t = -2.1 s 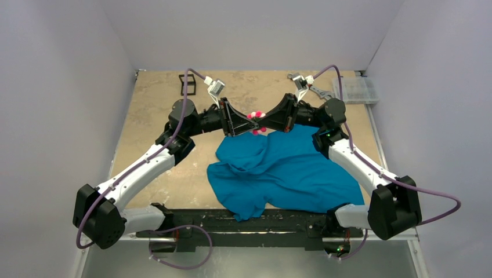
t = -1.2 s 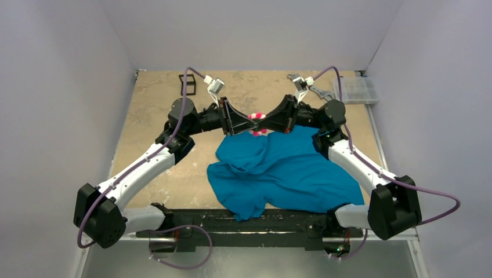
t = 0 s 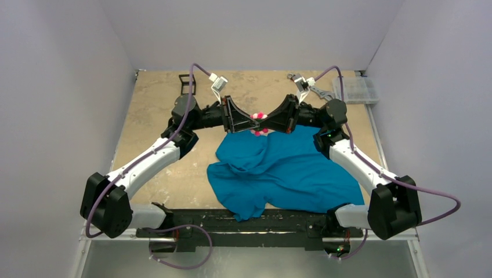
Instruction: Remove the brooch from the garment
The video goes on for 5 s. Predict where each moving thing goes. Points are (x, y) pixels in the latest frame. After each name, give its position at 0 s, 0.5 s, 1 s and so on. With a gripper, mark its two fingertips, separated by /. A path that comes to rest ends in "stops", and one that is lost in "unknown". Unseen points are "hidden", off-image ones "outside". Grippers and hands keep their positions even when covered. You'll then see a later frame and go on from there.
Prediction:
pink flower brooch: (260, 124) (260, 124) (260, 126) (258, 129) (257, 131) (257, 133) (257, 136) (258, 138) (258, 139) (258, 138) (257, 135)
robot's left gripper: (259, 121)/(260, 123) (259, 122)/(260, 124) (260, 122)/(261, 124) (262, 123)/(263, 126) (252, 112)/(255, 120) (248, 116)/(250, 123) (251, 124)/(252, 132) (254, 125)/(254, 135) (257, 131)/(257, 143) (253, 128)/(253, 140) (249, 123)/(250, 138)
robot's right gripper: (258, 124)/(257, 123) (257, 124)/(257, 124) (257, 125)/(257, 125) (255, 128)/(255, 127) (256, 130)/(256, 130) (257, 132)/(257, 131) (257, 135)/(257, 134) (258, 137)/(258, 136) (257, 137)/(257, 137) (257, 136)/(257, 136) (256, 134)/(256, 133)

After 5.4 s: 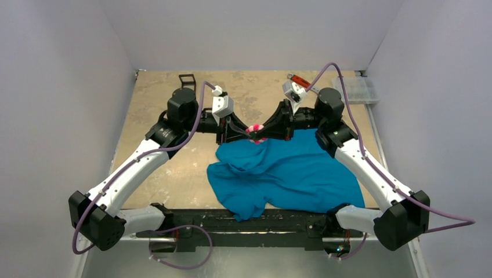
pink flower brooch: (257, 134) (251, 119) (252, 116) (253, 113) (253, 105) (254, 108) (255, 109) (253, 114) (248, 120) (238, 120) hidden
robot's left gripper: (252, 131)/(252, 135) (246, 119)/(246, 120) (248, 115)/(248, 116) (249, 114)/(249, 115) (231, 104)/(235, 123) (223, 114)/(227, 134) (243, 118)/(242, 126) (250, 116)/(249, 122) (252, 124)/(251, 128) (247, 127)/(247, 128) (211, 108)/(211, 109)
robot's right gripper: (255, 133)/(255, 133) (260, 134)/(260, 127) (260, 125)/(259, 119) (260, 119)/(260, 119) (259, 111)/(259, 111) (263, 112)/(263, 112) (263, 111)/(263, 110) (260, 118)/(261, 118) (258, 122)/(258, 122) (257, 128)/(259, 121) (266, 114)/(283, 93)

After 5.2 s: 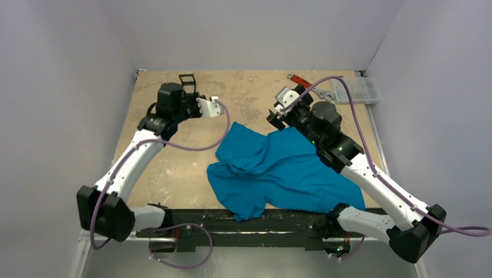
robot's left gripper: (198, 99)/(198, 100) (190, 93)/(190, 94) (189, 81)/(189, 82) (189, 81)/(189, 82) (189, 85)/(190, 86) (190, 85)/(190, 88) (192, 84)/(194, 98) (203, 84)/(210, 101) (226, 114)/(235, 123) (230, 121)/(238, 128) (236, 124)/(236, 124)
robot's right gripper: (270, 109)/(288, 89) (274, 110)/(292, 93) (276, 110)/(294, 93) (276, 113)/(293, 95) (275, 115)/(292, 97) (275, 116)/(291, 97) (273, 117)/(289, 98) (284, 113)/(301, 98) (303, 122)/(318, 116) (303, 124)/(317, 118) (304, 126)/(316, 120)

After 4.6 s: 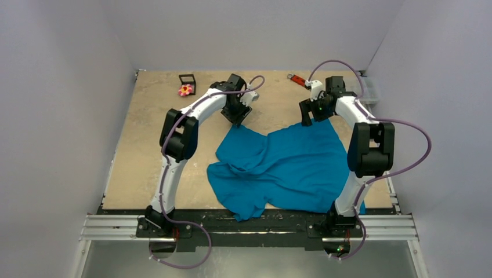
blue T-shirt: (284, 169) (282, 168) (277, 162) (271, 151) (270, 143) stops
robot's left gripper: (232, 121)/(238, 127) (233, 123)/(234, 124) (210, 99)/(210, 100) (213, 83)/(213, 84) (214, 72)/(219, 79) (203, 77)/(215, 85) (209, 125)/(215, 125) (208, 128)/(213, 127) (210, 126)/(211, 126) (200, 120)/(201, 120) (192, 111)/(200, 113)
robot's right gripper: (303, 124)/(316, 118) (305, 130)/(315, 124) (308, 122)/(317, 117) (310, 109)/(320, 105) (315, 103)/(327, 98) (306, 101)/(321, 94) (292, 122)/(304, 115) (298, 134)/(310, 127) (304, 138)/(316, 131) (311, 143)/(323, 136) (313, 144)/(325, 137)

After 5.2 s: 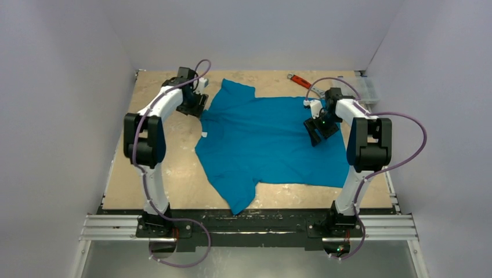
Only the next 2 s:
robot's left gripper: (189, 114)/(200, 118) (221, 145)/(226, 157) (223, 168)/(225, 177) (223, 175)/(225, 186) (209, 129)/(224, 146)
robot's right gripper: (314, 145)/(325, 138) (321, 147)/(334, 140) (326, 164)/(339, 156) (328, 167)/(341, 158) (323, 123)/(339, 112)

